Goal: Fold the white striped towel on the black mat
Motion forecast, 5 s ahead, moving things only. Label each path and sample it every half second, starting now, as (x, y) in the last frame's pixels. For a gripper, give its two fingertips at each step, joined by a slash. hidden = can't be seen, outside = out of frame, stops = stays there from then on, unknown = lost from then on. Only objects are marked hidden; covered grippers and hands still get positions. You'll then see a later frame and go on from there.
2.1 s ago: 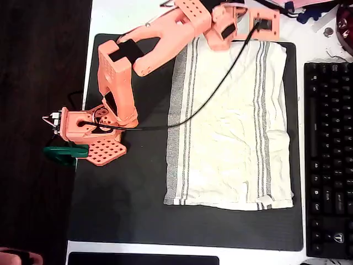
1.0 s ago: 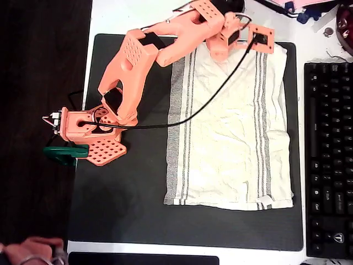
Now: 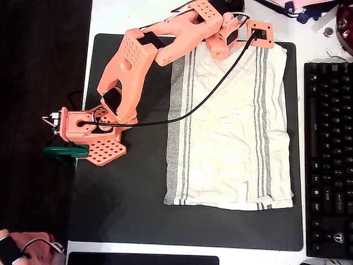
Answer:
white striped towel: (229, 125) (229, 125) (229, 125) (229, 125) (229, 122) (229, 114) (232, 135) (231, 152) (229, 155) stops
salmon pink robot gripper: (220, 60)/(222, 50) (213, 58)/(216, 53) (215, 56)/(217, 52) (216, 55)/(218, 51) (218, 51)/(220, 47) (229, 44)/(231, 40) (233, 106)/(235, 101) (222, 167)/(225, 163) (205, 182)/(213, 171) (177, 173)/(193, 157) (164, 164)/(180, 151)

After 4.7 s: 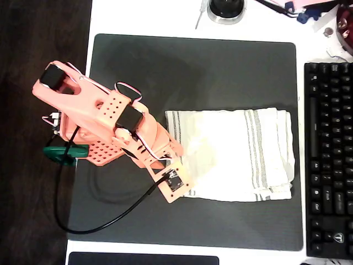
white striped towel: (229, 155) (226, 155) (223, 155) (223, 154) (248, 156) (261, 157) (261, 157) (262, 156) (262, 157) (260, 157) (259, 157)
salmon pink robot gripper: (163, 170)/(182, 153) (164, 161)/(178, 149) (166, 151)/(174, 144) (173, 141)/(176, 137) (238, 146)/(241, 142) (284, 154)/(288, 150) (284, 149)/(294, 125) (280, 142)/(293, 109) (280, 154)/(296, 122) (271, 177)/(294, 152) (262, 186)/(287, 161)

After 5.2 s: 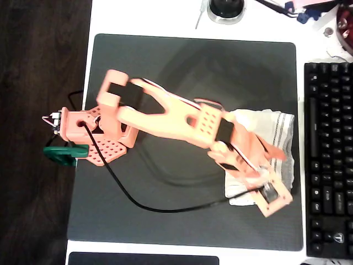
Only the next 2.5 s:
salmon pink robot gripper: (259, 186)/(285, 158) (226, 143)/(236, 109) (206, 137)/(205, 108) (185, 137)/(184, 122) (177, 138)/(178, 131) (177, 138)/(178, 131)

